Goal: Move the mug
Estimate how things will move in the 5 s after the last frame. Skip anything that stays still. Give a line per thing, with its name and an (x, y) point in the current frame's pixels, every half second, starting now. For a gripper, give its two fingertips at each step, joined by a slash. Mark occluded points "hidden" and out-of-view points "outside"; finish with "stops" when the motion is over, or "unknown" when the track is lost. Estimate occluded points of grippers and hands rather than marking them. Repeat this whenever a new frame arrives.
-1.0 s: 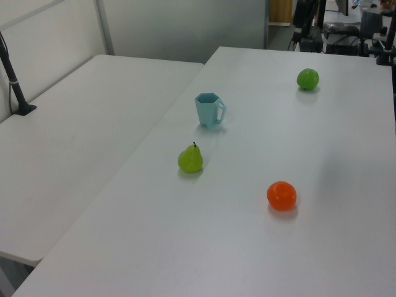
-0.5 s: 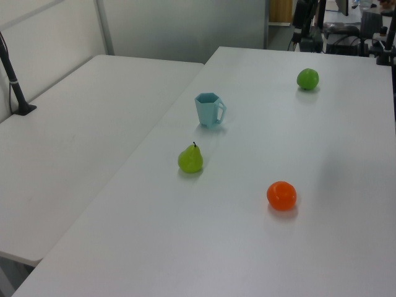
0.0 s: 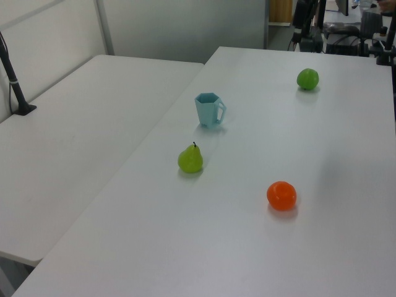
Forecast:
gripper: (304, 33)/(295, 42) (293, 46)/(284, 55) (266, 51)/(254, 60) (241, 62)/(227, 70) (230, 84)/(218, 92) (231, 99)/(221, 109) (228, 106)/(218, 115) (221, 111)/(212, 121) (220, 115)/(214, 120) stops

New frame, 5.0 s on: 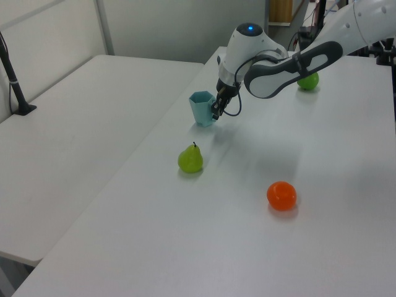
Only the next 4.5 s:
light blue hexagonal mug: (204, 108) (203, 92) (223, 52) (266, 61) (295, 84) (306, 113) (307, 124) (311, 127) stops
gripper: (219, 115)/(216, 118) (216, 100)/(213, 104) (240, 57)/(236, 59) (288, 54)/(286, 57) (318, 85)/(317, 88) (326, 116)/(325, 120) (326, 127)/(325, 130) (327, 128)/(325, 134) (334, 122)/(331, 133) (337, 51)/(333, 64)

